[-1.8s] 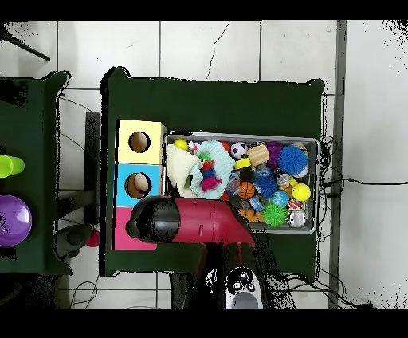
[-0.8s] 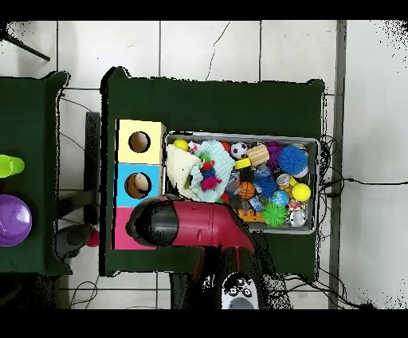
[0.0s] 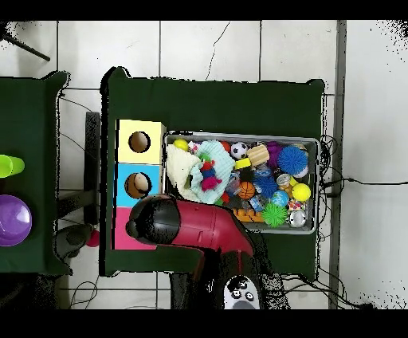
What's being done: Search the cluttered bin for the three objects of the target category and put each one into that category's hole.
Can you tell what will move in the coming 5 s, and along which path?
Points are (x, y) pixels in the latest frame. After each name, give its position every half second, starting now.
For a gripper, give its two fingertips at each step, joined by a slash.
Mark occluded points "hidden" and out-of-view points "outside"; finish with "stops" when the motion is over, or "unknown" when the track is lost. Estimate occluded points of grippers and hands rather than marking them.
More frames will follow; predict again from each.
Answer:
gripper: (179, 202)/(179, 202) (174, 201)/(174, 201) (156, 215)/(156, 215) (138, 228)/(138, 228) (141, 234)/(141, 234) (147, 233)/(147, 233) (147, 232)/(147, 232) (145, 232)/(145, 232) (143, 232)/(143, 232) (144, 231)/(144, 231) (146, 226)/(146, 226)

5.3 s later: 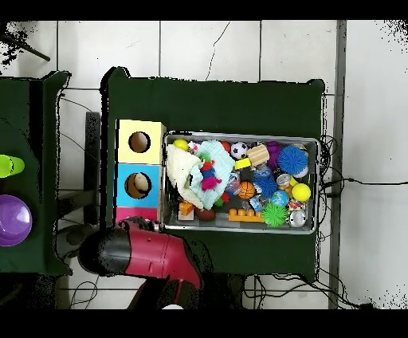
gripper: (152, 221)/(152, 221) (155, 226)/(155, 226) (153, 223)/(153, 223) (147, 220)/(147, 220) (143, 221)/(143, 221) (138, 219)/(151, 218) (138, 217)/(151, 217) (141, 213)/(155, 213) (175, 193)/(189, 195) (205, 181)/(219, 184) (206, 178)/(219, 180)

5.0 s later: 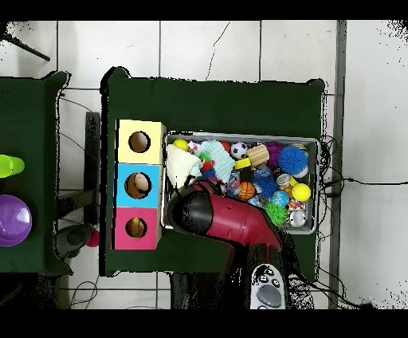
gripper: (206, 178)/(219, 180) (198, 184)/(211, 187) (189, 189)/(201, 192) (181, 190)/(194, 192) (177, 191)/(190, 192) (178, 188)/(190, 188) (182, 186)/(195, 185) (186, 182)/(199, 181) (191, 180)/(203, 179) (195, 173)/(207, 171) (206, 175)/(207, 175)

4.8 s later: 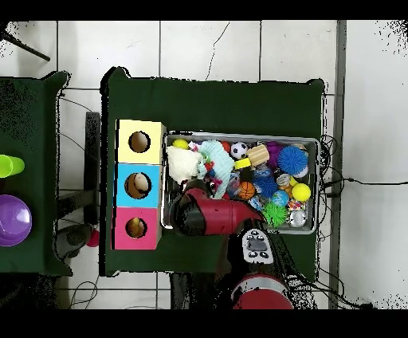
cream cloth: (186, 170) (191, 170) (201, 171) (208, 173) (214, 169) (226, 164) (251, 166) (267, 171) (266, 171) (260, 171) (256, 170)
light blue cloth: (214, 169) (217, 169) (222, 169) (224, 170) (227, 170) (238, 171) (262, 175) (275, 180) (276, 180) (273, 179) (270, 178)
gripper: (199, 176)/(209, 175) (211, 174)/(211, 174) (222, 175)/(222, 175) (230, 177)/(230, 177) (234, 175)/(234, 175) (243, 171)/(243, 171) (274, 174)/(274, 174) (293, 180)/(293, 180) (288, 179)/(288, 179) (278, 181)/(278, 181) (271, 178)/(271, 178)

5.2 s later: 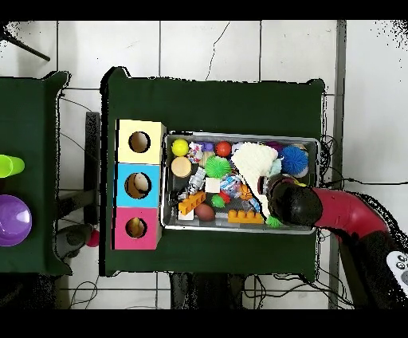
cream cloth: (254, 170) (252, 171) (245, 172) (226, 170) (210, 167) (202, 168) (196, 168) (187, 170) (179, 172) (179, 173) (185, 176)
light blue cloth: (269, 178) (265, 179) (258, 178) (247, 173) (234, 173) (227, 176) (217, 177) (206, 179) (195, 179) (194, 179) (197, 182)
gripper: (270, 178)/(270, 178) (261, 180)/(261, 180) (245, 185)/(245, 185) (222, 179)/(222, 179) (205, 176)/(205, 176) (199, 179)/(199, 179) (191, 180)/(191, 180) (181, 180)/(181, 180) (171, 178)/(171, 178) (176, 180)/(176, 180) (195, 190)/(195, 190)

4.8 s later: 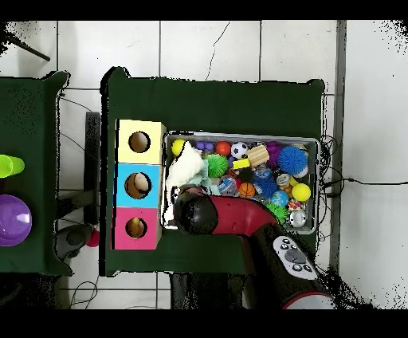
cream cloth: (183, 176) (189, 177) (191, 176) (194, 176) stops
light blue cloth: (197, 180) (198, 184) (199, 185) (202, 186) (204, 188) stops
gripper: (187, 186)/(187, 186) (197, 189)/(206, 188) (201, 184)/(213, 183) (206, 178)/(219, 177) (222, 177)/(235, 176) (232, 172)/(245, 171) (232, 175)/(244, 173) (229, 181)/(241, 179) (231, 183)/(243, 182) (232, 182)/(244, 180) (237, 174)/(249, 173)

